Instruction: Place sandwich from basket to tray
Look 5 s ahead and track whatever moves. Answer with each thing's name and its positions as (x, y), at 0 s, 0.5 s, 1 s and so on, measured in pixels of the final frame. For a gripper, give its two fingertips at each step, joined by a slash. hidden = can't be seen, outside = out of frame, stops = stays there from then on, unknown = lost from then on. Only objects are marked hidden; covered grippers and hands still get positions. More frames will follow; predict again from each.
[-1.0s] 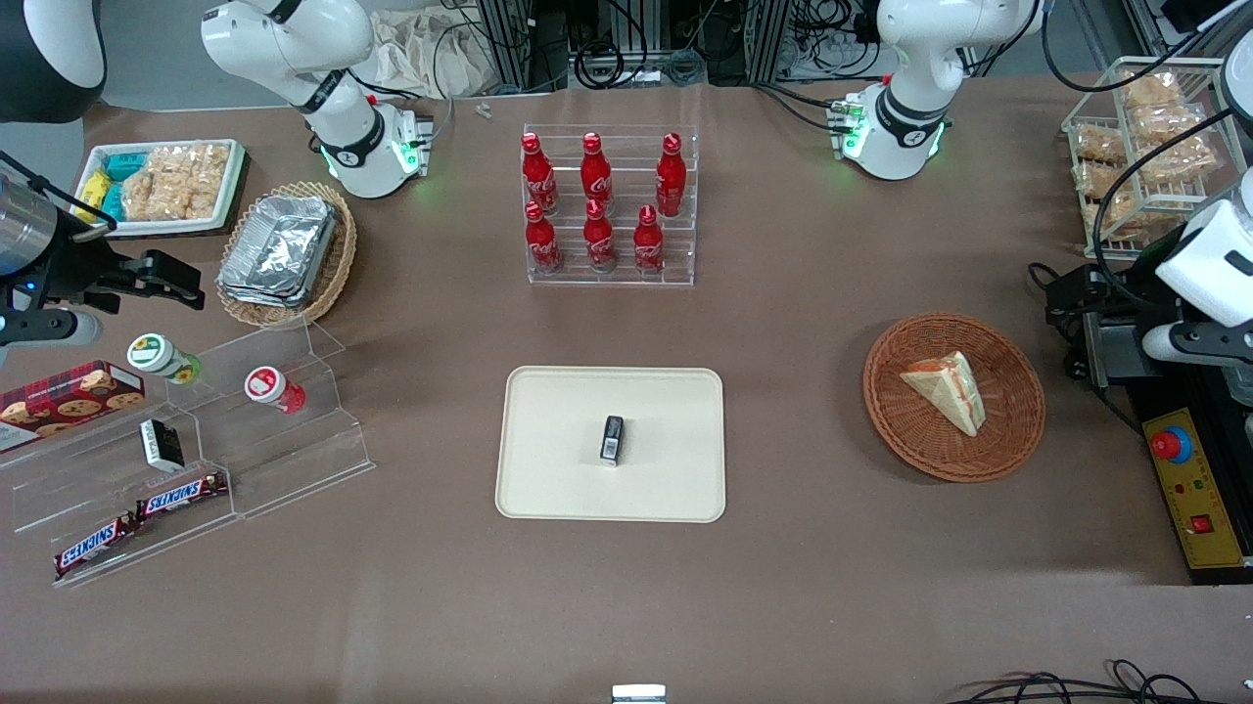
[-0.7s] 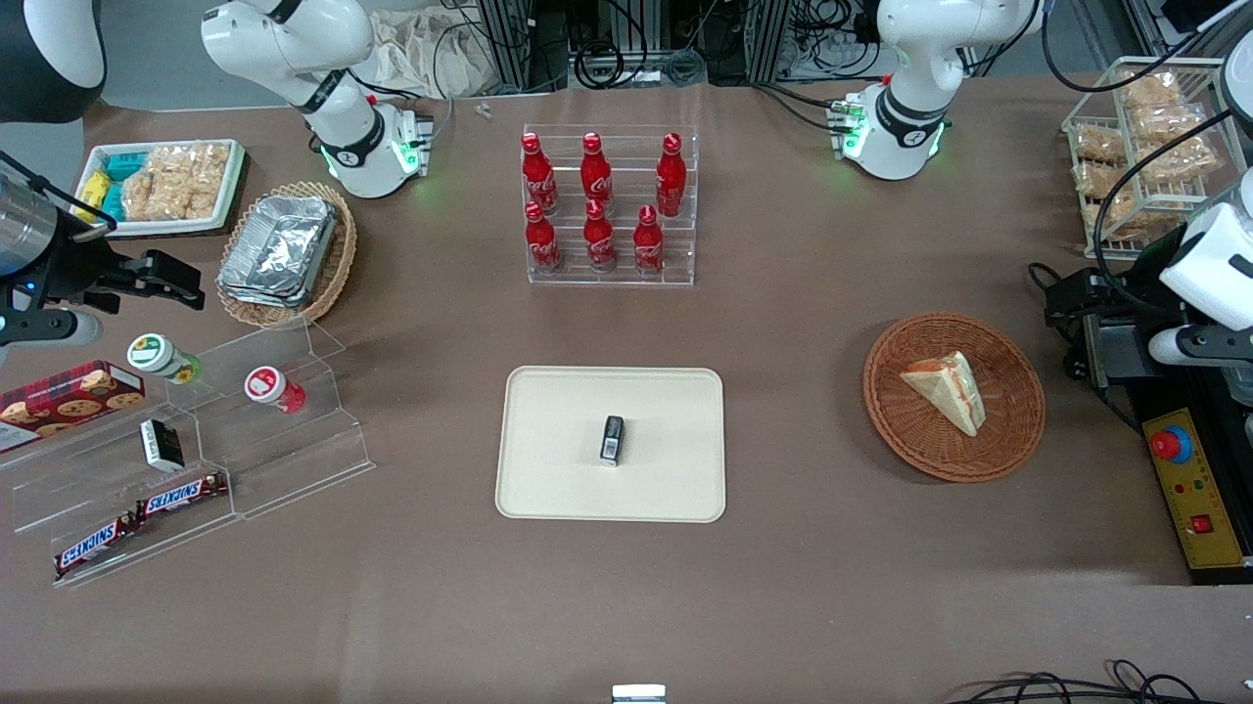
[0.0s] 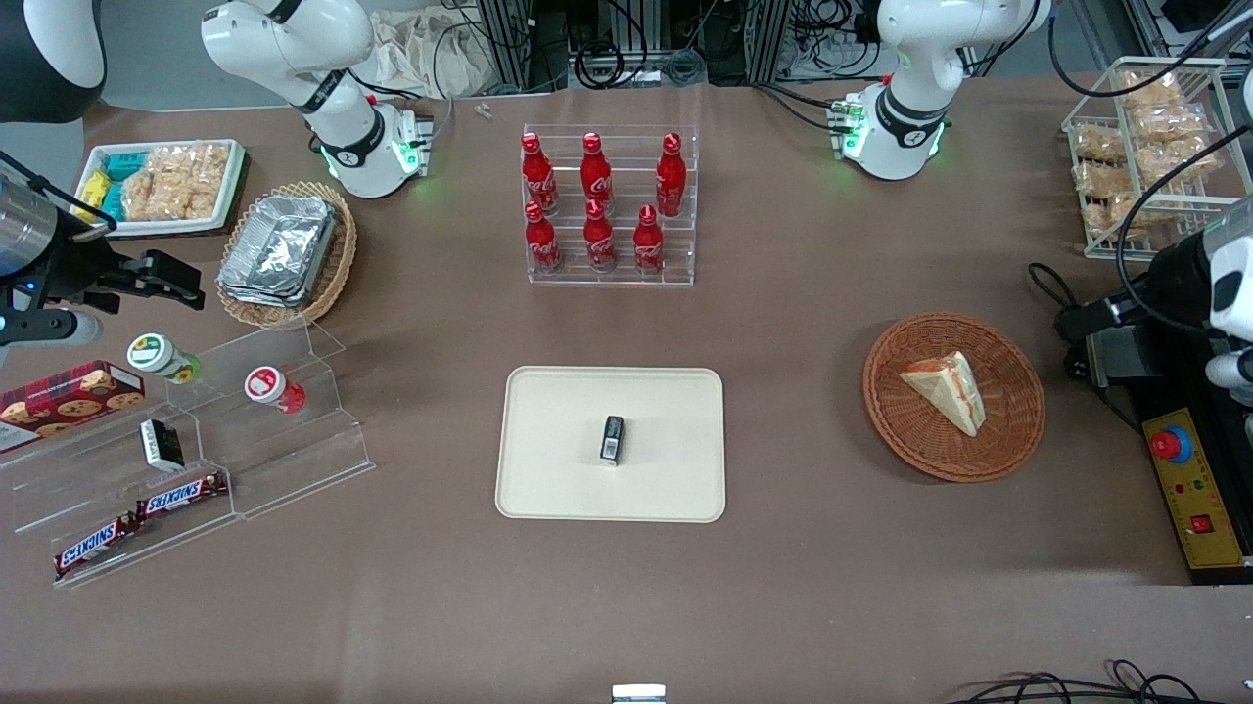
triangular sandwich: (948, 387) (948, 387) (948, 387) (957, 379) (966, 370) (973, 364) hidden hidden hidden hidden (703, 442)
gripper: (1064, 347)/(1128, 319) (998, 396)/(1041, 357) (949, 416)/(983, 377) (936, 410)/(964, 379) (970, 389)/(984, 376) (933, 363)/(946, 359) (777, 386)/(790, 387) (704, 421)/(716, 422) (700, 438)/(715, 439) (688, 448)/(744, 449) (811, 398)/(880, 394)

